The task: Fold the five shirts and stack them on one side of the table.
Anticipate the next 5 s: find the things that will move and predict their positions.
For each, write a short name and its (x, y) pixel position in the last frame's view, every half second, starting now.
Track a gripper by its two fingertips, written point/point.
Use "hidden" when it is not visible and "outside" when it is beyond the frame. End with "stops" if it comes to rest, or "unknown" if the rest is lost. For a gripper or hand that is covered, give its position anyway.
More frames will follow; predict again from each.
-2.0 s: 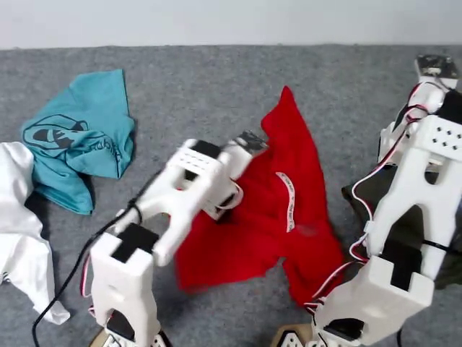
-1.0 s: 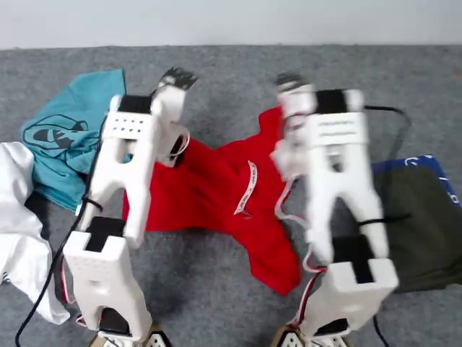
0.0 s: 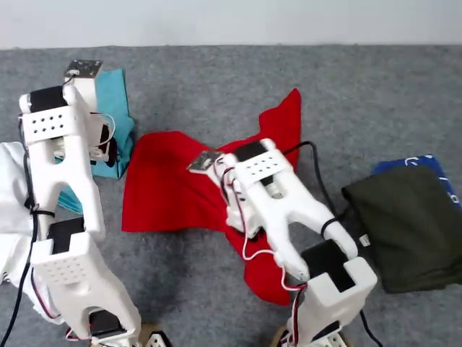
red shirt: (222, 194) (230, 193) (238, 193) (245, 192) (245, 192) (245, 192) (245, 192) (245, 189) (245, 186) (250, 187) (253, 187)
left gripper: (95, 163)/(112, 165) (112, 189)/(128, 194) (130, 215)/(145, 223) (144, 236)/(159, 247) (147, 238)/(159, 246) (150, 239)/(156, 242) stops
right gripper: (248, 239)/(254, 237) (277, 231)/(283, 230) (306, 223)/(312, 223) (331, 218)/(338, 218) (333, 235)/(348, 232) (317, 272)/(331, 263) (313, 282)/(326, 274) (318, 259)/(327, 254) (321, 239)/(327, 236) (341, 225)/(348, 225) (350, 222)/(362, 222)

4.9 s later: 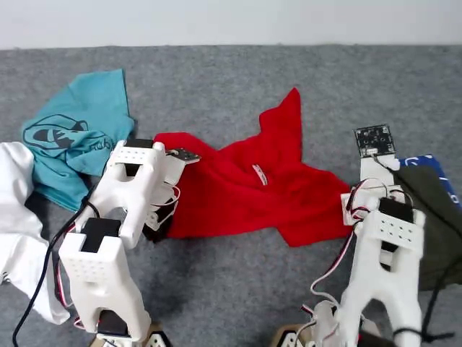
red shirt: (253, 187) (252, 187) (252, 187) (251, 186) (254, 180) (262, 170) (282, 160) (280, 197) (262, 207) (263, 211) (269, 208)
left gripper: (150, 239)/(155, 242) (150, 239)/(155, 242) (150, 239)/(155, 242) (150, 237)/(155, 240) (148, 221)/(154, 225) (137, 189)/(144, 191) (87, 181)/(99, 183) (79, 203)/(98, 206) (92, 216)/(113, 222) (99, 224)/(121, 232) (144, 224)/(163, 234)
right gripper: (352, 220)/(364, 220) (344, 228)/(354, 227) (337, 235)/(345, 234) (333, 238)/(339, 237) (343, 222)/(349, 221) (362, 187)/(370, 186) (396, 133)/(406, 133) (390, 149)/(400, 150) (329, 148)/(338, 148) (321, 189)/(328, 187) (326, 147)/(333, 147)

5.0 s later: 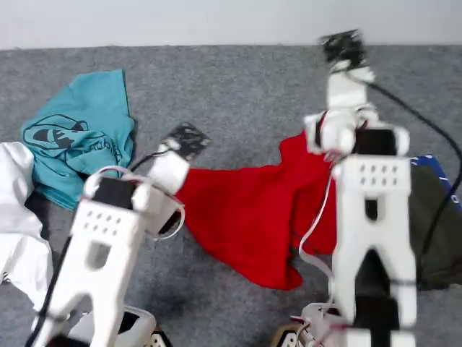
red shirt: (269, 208) (274, 200) (275, 193) (275, 185) (276, 181) (275, 182) (274, 182) (274, 182) (275, 181) (275, 179) (276, 177)
left gripper: (144, 224)/(163, 234) (213, 239)/(226, 250) (215, 223)/(225, 232) (217, 207)/(224, 213) (220, 204)/(226, 208) (233, 239)/(239, 250) (249, 242)/(256, 255) (263, 233)/(271, 244) (268, 228)/(276, 237) (271, 221)/(277, 228) (273, 215)/(278, 219)
right gripper: (326, 147)/(333, 147) (359, 133)/(365, 134) (362, 135)/(372, 138) (366, 137)/(378, 141) (376, 141)/(390, 145) (413, 156)/(425, 161) (425, 163)/(437, 169) (422, 167)/(434, 173) (415, 168)/(427, 174) (406, 167)/(418, 172) (397, 165)/(410, 171)

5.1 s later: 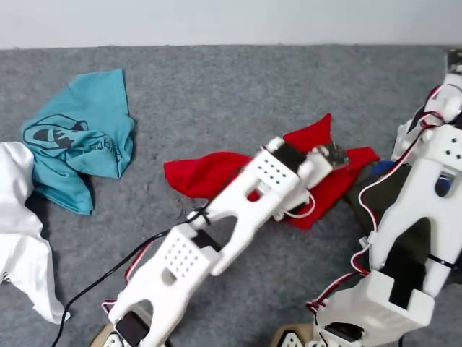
red shirt: (276, 177) (275, 178) (268, 176) (263, 175) (263, 176) (264, 177) (264, 178) (273, 164) (284, 145) (279, 146) (252, 176)
left gripper: (274, 213)/(278, 217) (251, 199)/(256, 203) (201, 169)/(206, 173) (177, 155)/(182, 159) (180, 158)/(185, 162) (182, 162)/(187, 166) (184, 166)/(189, 169) (163, 142)/(168, 146) (136, 113)/(142, 116) (120, 109)/(126, 113) (120, 146)/(126, 150)
right gripper: (396, 165)/(408, 171) (381, 167)/(394, 173) (375, 168)/(388, 173) (362, 152)/(377, 155) (346, 141)/(360, 143) (334, 143)/(345, 144) (322, 144)/(329, 144) (342, 125)/(350, 126) (369, 101)/(379, 102) (375, 103)/(386, 104) (348, 142)/(358, 142)

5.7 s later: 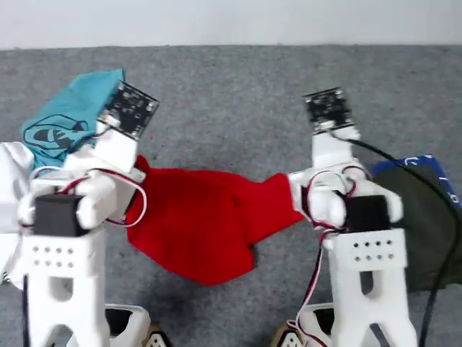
red shirt: (213, 218) (213, 218) (213, 218) (213, 218) (213, 218) (213, 218) (213, 217) (212, 211) (218, 191) (241, 157) (253, 163)
left gripper: (120, 197)/(126, 201) (127, 212)/(133, 215) (134, 227)/(140, 230) (136, 230)/(142, 233) (136, 230)/(142, 233) (136, 230)/(142, 233) (136, 230)/(142, 233) (135, 225)/(141, 228) (132, 207)/(138, 209) (101, 155)/(108, 159) (48, 118)/(58, 125)
right gripper: (310, 198)/(320, 196) (269, 211)/(281, 206) (227, 224)/(242, 217) (220, 224)/(235, 216) (226, 220)/(241, 213) (220, 223)/(232, 217) (222, 222)/(229, 218) (229, 204)/(235, 200) (262, 158)/(270, 155) (343, 101)/(353, 100) (423, 113)/(430, 113)

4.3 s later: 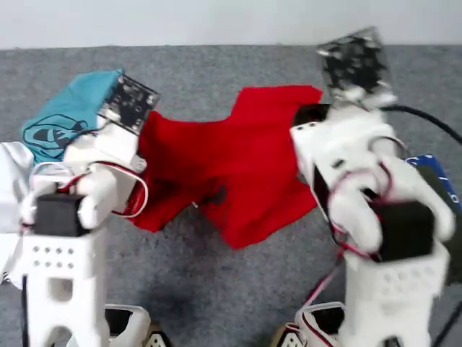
red shirt: (234, 166) (251, 145) (256, 191) (243, 214) (274, 197) (270, 195) (257, 182) (230, 193) (222, 202) stops
left gripper: (125, 180)/(131, 183) (64, 116)/(74, 122) (23, 120)/(35, 129) (0, 135)/(12, 140) (66, 116)/(76, 121) (72, 113)/(83, 118) (90, 113)/(99, 117) (116, 129)/(123, 131) (127, 149)/(132, 151) (128, 158)/(134, 160) (128, 158)/(134, 160)
right gripper: (307, 110)/(316, 108) (397, 89)/(409, 87) (461, 148)/(461, 150) (461, 184)/(461, 188) (461, 150)/(461, 154) (461, 124)/(461, 127) (414, 93)/(429, 95) (351, 85)/(374, 87) (282, 121)/(300, 120) (255, 144)/(271, 141) (260, 147)/(275, 145)

